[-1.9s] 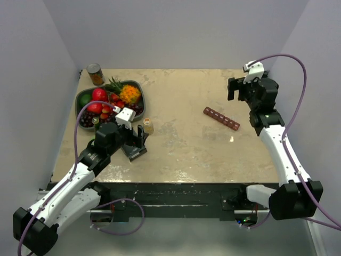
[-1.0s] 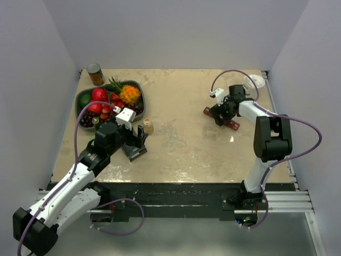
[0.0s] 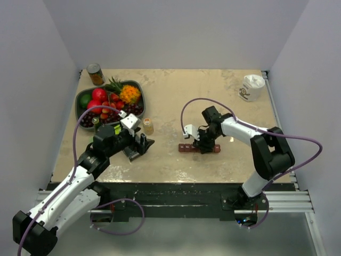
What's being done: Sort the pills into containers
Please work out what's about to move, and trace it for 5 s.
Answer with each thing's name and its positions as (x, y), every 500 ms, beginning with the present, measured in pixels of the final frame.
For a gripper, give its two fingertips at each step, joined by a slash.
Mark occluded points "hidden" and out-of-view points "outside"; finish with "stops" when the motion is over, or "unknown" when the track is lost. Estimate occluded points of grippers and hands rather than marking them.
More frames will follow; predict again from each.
dark red weekly pill organizer: (199, 148) (201, 149) (202, 149) (202, 149) (202, 149) (202, 149) (202, 149) (201, 141) (200, 132) stops
robot's left gripper: (141, 129)/(154, 140) (152, 136)/(160, 152) (165, 143)/(168, 161) (167, 139)/(172, 154) (172, 140)/(176, 145) (172, 139)/(175, 145) (170, 138)/(174, 145) (170, 138)/(174, 144) (169, 137)/(174, 144) (160, 129)/(170, 141) (162, 132)/(169, 147)
robot's right gripper: (202, 152)/(202, 145) (200, 153)/(198, 138) (199, 157)/(195, 142) (195, 154)/(193, 140) (200, 141)/(200, 140) (198, 147)/(198, 146) (201, 144)/(201, 143) (203, 152)/(203, 152) (202, 143)/(203, 134) (202, 138)/(210, 125) (204, 140)/(206, 134)

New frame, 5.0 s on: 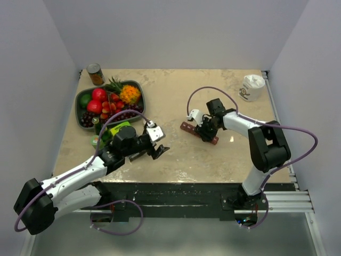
dark red weekly pill organizer: (199, 133) (201, 151) (201, 151) (201, 151) (201, 151) (200, 152) (199, 152) (199, 153) (199, 151) (200, 148) (201, 146)
robot's left gripper: (162, 132)/(169, 147) (168, 149)/(168, 165) (174, 148)/(176, 150) (181, 147)/(181, 148) (188, 146)/(188, 147) (188, 146)/(189, 147) (187, 146)/(187, 146) (186, 150)/(187, 150) (186, 151)/(187, 152) (184, 156)/(184, 156) (181, 157)/(182, 157)
robot's right gripper: (204, 140)/(206, 134) (209, 161)/(207, 146) (193, 157)/(191, 141) (194, 156)/(193, 144) (194, 155)/(193, 146) (193, 155)/(193, 147) (192, 155)/(191, 148) (191, 155)/(191, 148) (191, 154)/(192, 147) (193, 149)/(195, 139) (194, 144)/(197, 135)

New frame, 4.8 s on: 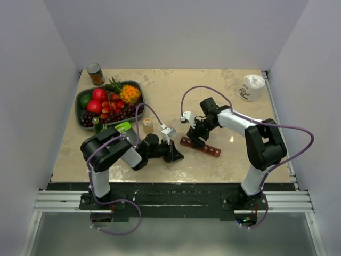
dark red weekly pill organizer: (200, 147) (201, 145) (201, 145) (201, 144) (202, 143) (204, 142) (206, 140) (207, 139) (207, 139) (200, 152) (200, 156)
robot's left gripper: (183, 156)/(184, 156) (179, 156)/(180, 157) (175, 152)/(178, 155) (170, 149)/(175, 153) (168, 148)/(174, 152) (168, 148)/(174, 152) (168, 147)/(174, 152) (167, 147)/(174, 152) (167, 138)/(175, 146) (164, 142)/(170, 157) (171, 156)/(173, 171)
robot's right gripper: (194, 147)/(196, 137) (195, 138)/(198, 130) (193, 142)/(197, 129) (194, 144)/(198, 131) (195, 144)/(199, 133) (198, 140)/(201, 131) (202, 135)/(206, 127) (205, 136)/(211, 125) (208, 150)/(213, 137) (205, 156)/(205, 148) (203, 166)/(198, 150)

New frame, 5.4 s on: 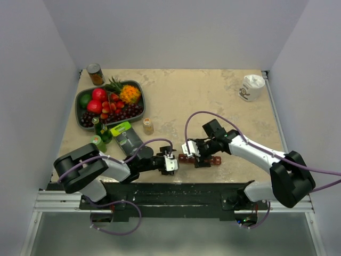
robot's left gripper: (177, 150)/(179, 165) (181, 152)/(182, 164) (184, 156)/(184, 159) (181, 151)/(183, 165) (187, 153)/(188, 161) (187, 153)/(188, 161) (187, 153)/(188, 161) (185, 152)/(187, 162) (180, 134)/(188, 151) (144, 116)/(161, 120) (137, 118)/(150, 119)
robot's right gripper: (195, 167)/(190, 151) (193, 165)/(190, 151) (193, 161)/(191, 148) (196, 160)/(194, 148) (197, 161)/(195, 148) (198, 158)/(198, 146) (196, 147)/(198, 137) (196, 144)/(199, 130) (204, 138)/(210, 120) (202, 141)/(208, 125) (203, 140)/(209, 124)

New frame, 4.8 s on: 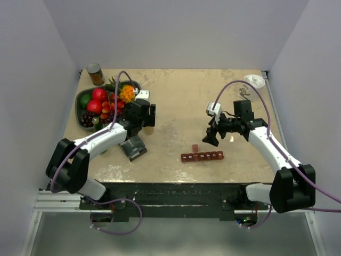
small clear pill bottle: (148, 126) (148, 126) (148, 127) (170, 131) (183, 130) (187, 131) (188, 135) (189, 141) (189, 143) (188, 142) (189, 139)
robot's left gripper: (136, 117)/(151, 118) (139, 119)/(150, 120) (143, 121)/(150, 122) (163, 121)/(170, 123) (180, 123)/(184, 126) (182, 123)/(186, 125) (169, 119)/(176, 130) (179, 137)/(180, 156) (184, 137)/(185, 151) (183, 139)/(186, 146) (183, 140)/(189, 141)
robot's right gripper: (203, 140)/(208, 124) (203, 140)/(209, 125) (203, 140)/(209, 125) (195, 148)/(197, 130) (186, 137)/(189, 120) (184, 139)/(185, 129) (186, 146)/(185, 135) (188, 151)/(186, 140) (188, 152)/(186, 142) (188, 152)/(186, 141) (189, 148)/(189, 138)

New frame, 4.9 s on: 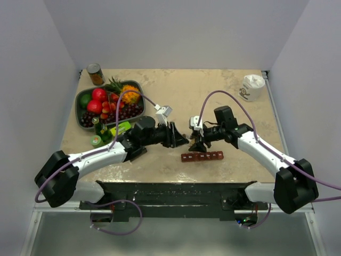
robot's left gripper: (183, 140)/(188, 141) (175, 136)/(185, 139) (174, 131)/(177, 151) (186, 137)/(185, 148) (185, 136)/(187, 142) (184, 138)/(191, 139) (172, 129)/(181, 133) (175, 129)/(178, 149) (186, 131)/(186, 149) (187, 137)/(186, 147) (186, 136)/(189, 143)

